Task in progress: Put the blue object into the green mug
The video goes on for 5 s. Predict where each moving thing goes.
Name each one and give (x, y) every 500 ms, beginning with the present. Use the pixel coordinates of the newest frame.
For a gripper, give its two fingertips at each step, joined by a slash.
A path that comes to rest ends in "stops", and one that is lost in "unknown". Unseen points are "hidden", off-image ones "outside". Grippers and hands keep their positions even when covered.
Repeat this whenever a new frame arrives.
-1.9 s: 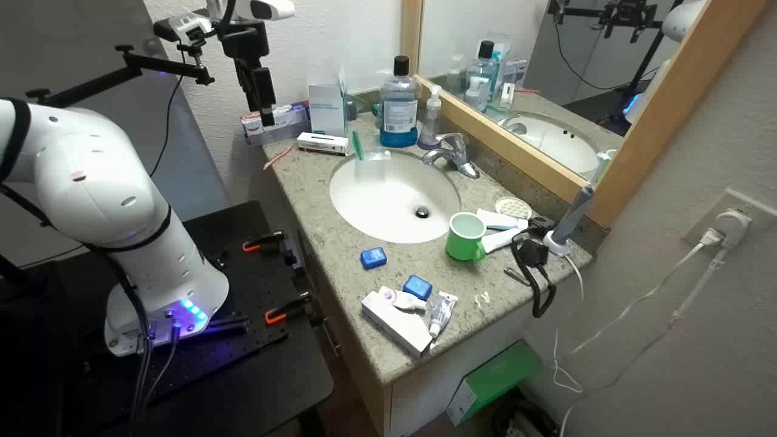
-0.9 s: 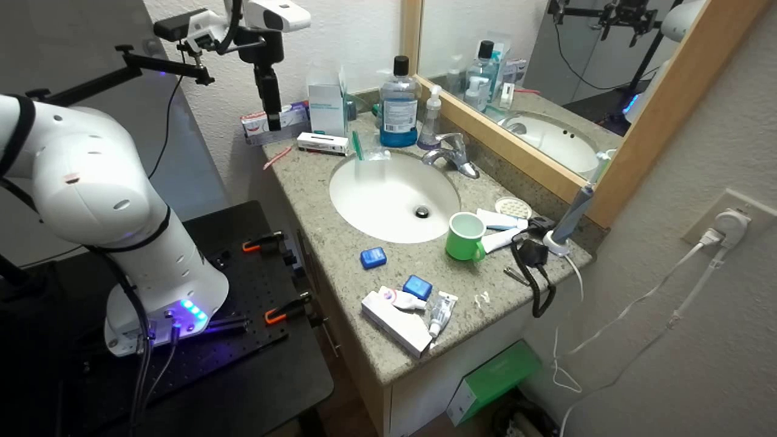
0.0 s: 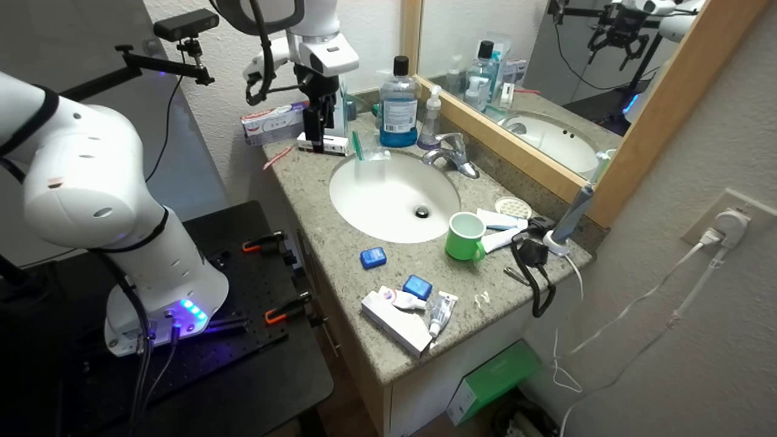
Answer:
gripper: (322, 151)/(330, 128) (344, 172)/(357, 146) (358, 193)/(376, 167) (371, 206)/(393, 183) (372, 218)/(396, 196) (372, 218)/(396, 196) (378, 231)/(405, 209) (382, 261)/(409, 239) (387, 276)/(409, 253) (397, 282)/(414, 257) (401, 285)/(417, 259)

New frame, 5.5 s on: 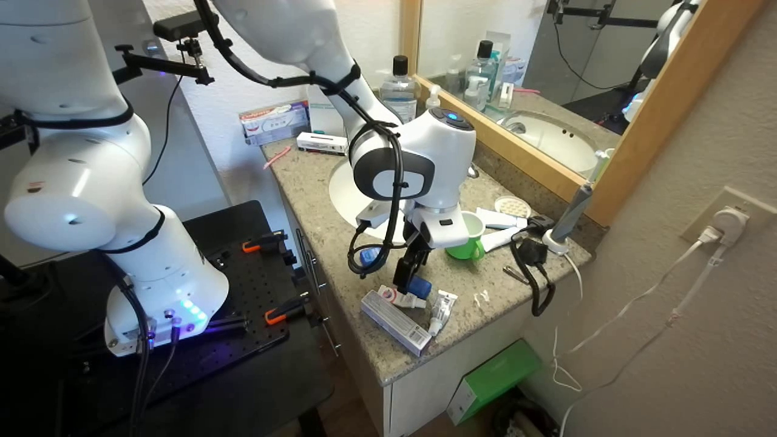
blue dental floss case: (416, 288) (418, 287) (420, 286) (422, 285) (427, 284) (432, 283) (433, 273) (433, 258) (427, 228) (422, 200) (433, 191)
gripper: (405, 291)/(421, 264) (408, 289)/(423, 263) (408, 294)/(423, 268) (414, 290)/(425, 270) (421, 285)/(427, 272) (423, 287)/(430, 274) (430, 284)/(434, 269) (428, 265)/(431, 250) (426, 225)/(427, 212) (418, 206)/(419, 194) (427, 196)/(429, 185)

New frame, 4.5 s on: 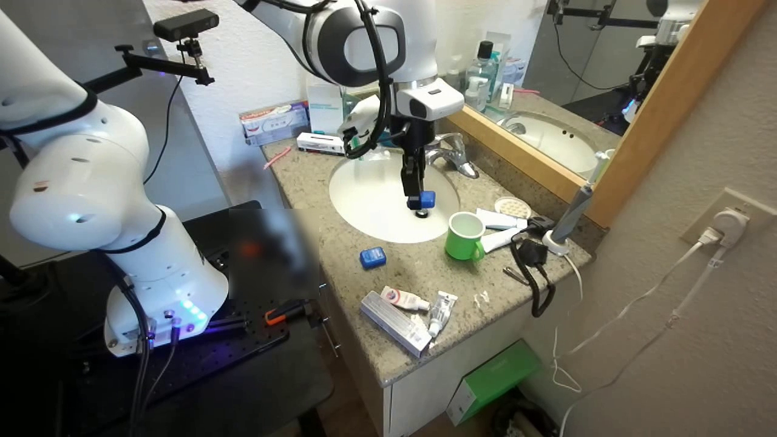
blue dental floss case: (421, 200) (432, 191) (437, 190) (437, 192) (445, 197) (457, 202) (463, 208) (466, 213) (469, 219) hidden hidden
gripper: (418, 207)/(419, 195) (426, 196)/(428, 185) (431, 196)/(434, 185) (431, 198)/(434, 187) (437, 203)/(440, 193) (452, 208)/(455, 197) (460, 213)/(463, 203) (465, 217)/(468, 208) (465, 218)/(469, 209) (465, 219)/(472, 203) (466, 214)/(474, 195)

